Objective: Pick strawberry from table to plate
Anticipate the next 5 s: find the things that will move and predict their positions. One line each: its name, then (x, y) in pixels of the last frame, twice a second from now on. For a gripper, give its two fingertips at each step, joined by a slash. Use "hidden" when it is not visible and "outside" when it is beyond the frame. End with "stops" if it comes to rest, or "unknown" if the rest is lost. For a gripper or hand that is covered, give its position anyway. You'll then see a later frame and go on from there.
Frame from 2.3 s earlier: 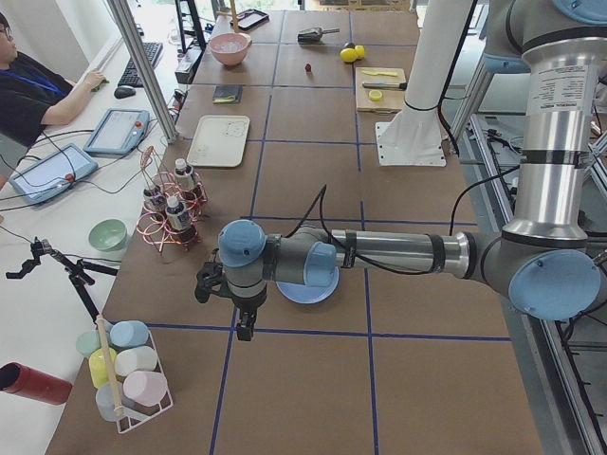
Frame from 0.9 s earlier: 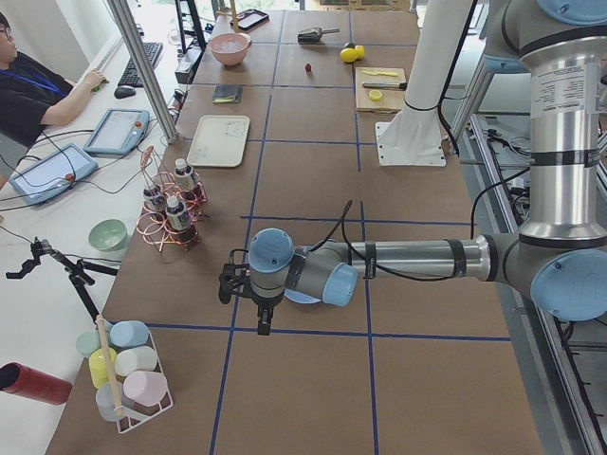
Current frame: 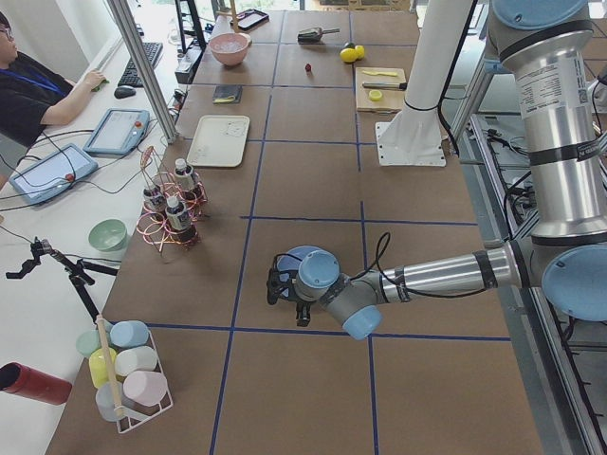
blue plate: (307, 275) (307, 275) (307, 275) (308, 271) (310, 263) (311, 255) (306, 230) (294, 193) (283, 156) (294, 138) (304, 135)
robot's left gripper: (299, 317)/(301, 287) (305, 310)/(305, 283) (306, 311)/(307, 287) (307, 312)/(308, 291) (307, 304)/(307, 300) (310, 290)/(311, 288) (295, 252)/(295, 251) (271, 204)/(271, 202) (283, 169)/(282, 168) (305, 154)/(305, 153) (315, 151)/(315, 150)
robot's right gripper: (295, 1)/outside (295, 0)/outside (295, 0)/outside (295, 0)/outside outside outside (292, 2)/outside (288, 10)/(290, 4) (285, 20)/(288, 15) (284, 23)/(287, 18) (283, 24)/(287, 19)

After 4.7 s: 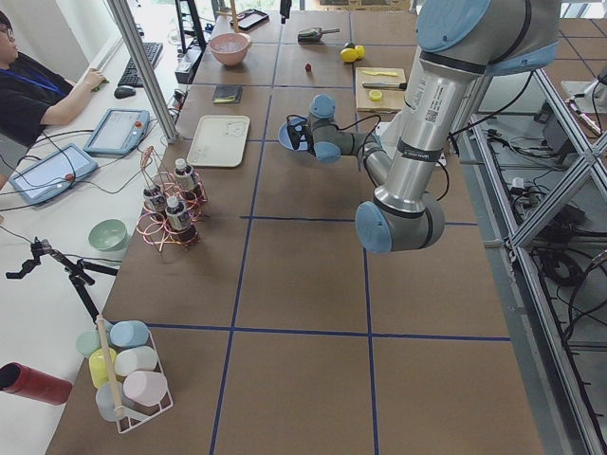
robot's left gripper: (311, 152)/(310, 151) (316, 151)/(316, 150) (314, 155)/(309, 141) (303, 149)/(297, 129) (291, 147)/(285, 126) (283, 147)/(277, 126) stops
robot's right gripper: (284, 24)/(287, 19) (283, 24)/(287, 19) (285, 29)/(288, 23) (289, 42)/(292, 35) (301, 58)/(301, 50) (305, 68)/(304, 59) (305, 71)/(304, 62) stops

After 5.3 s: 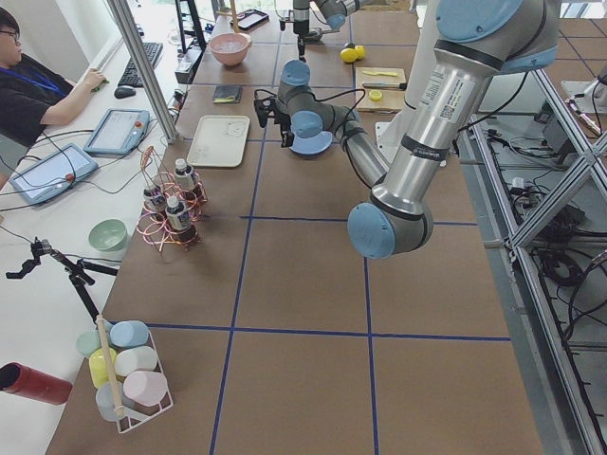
small red strawberry: (303, 59) hidden hidden hidden hidden hidden hidden (306, 139) stops
robot's left gripper: (283, 147)/(277, 126) (265, 156)/(262, 135) (256, 177)/(256, 156) (249, 191)/(253, 170) (247, 194)/(251, 173) (247, 195)/(251, 174) (237, 215)/(245, 193) (216, 303)/(233, 274) (240, 345)/(253, 311) (247, 342)/(257, 308) (247, 341)/(256, 307)
robot's right gripper: (301, 63)/(300, 60) (284, 72)/(284, 69) (288, 107)/(289, 103) (301, 138)/(302, 134) (304, 142)/(305, 137) (298, 129)/(302, 118) (290, 75)/(290, 64) (285, 26)/(282, 17) (293, 5)/outside (296, 2)/outside (299, 3)/outside

